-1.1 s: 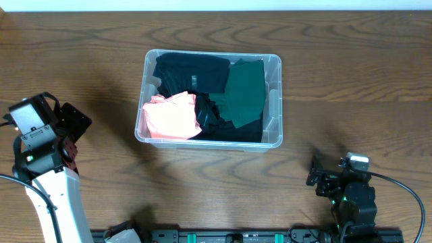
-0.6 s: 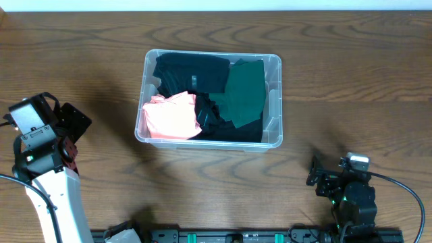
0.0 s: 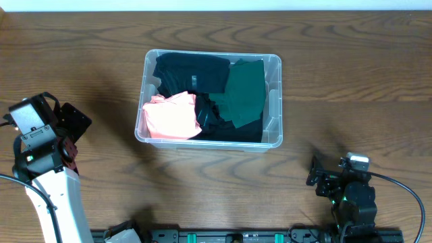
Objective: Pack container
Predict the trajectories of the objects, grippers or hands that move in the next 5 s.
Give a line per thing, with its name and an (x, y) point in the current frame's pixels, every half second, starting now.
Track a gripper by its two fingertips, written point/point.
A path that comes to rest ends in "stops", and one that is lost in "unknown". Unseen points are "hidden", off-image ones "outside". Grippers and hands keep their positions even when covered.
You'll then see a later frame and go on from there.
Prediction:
robot's left gripper: (47, 141)/(73, 113) (47, 141)/(73, 113) (46, 141)/(73, 113) (64, 149)/(96, 124) (69, 140)/(114, 130) (91, 147)/(132, 143) (102, 152)/(140, 148) (110, 155)/(146, 152) (114, 154)/(149, 151) stops

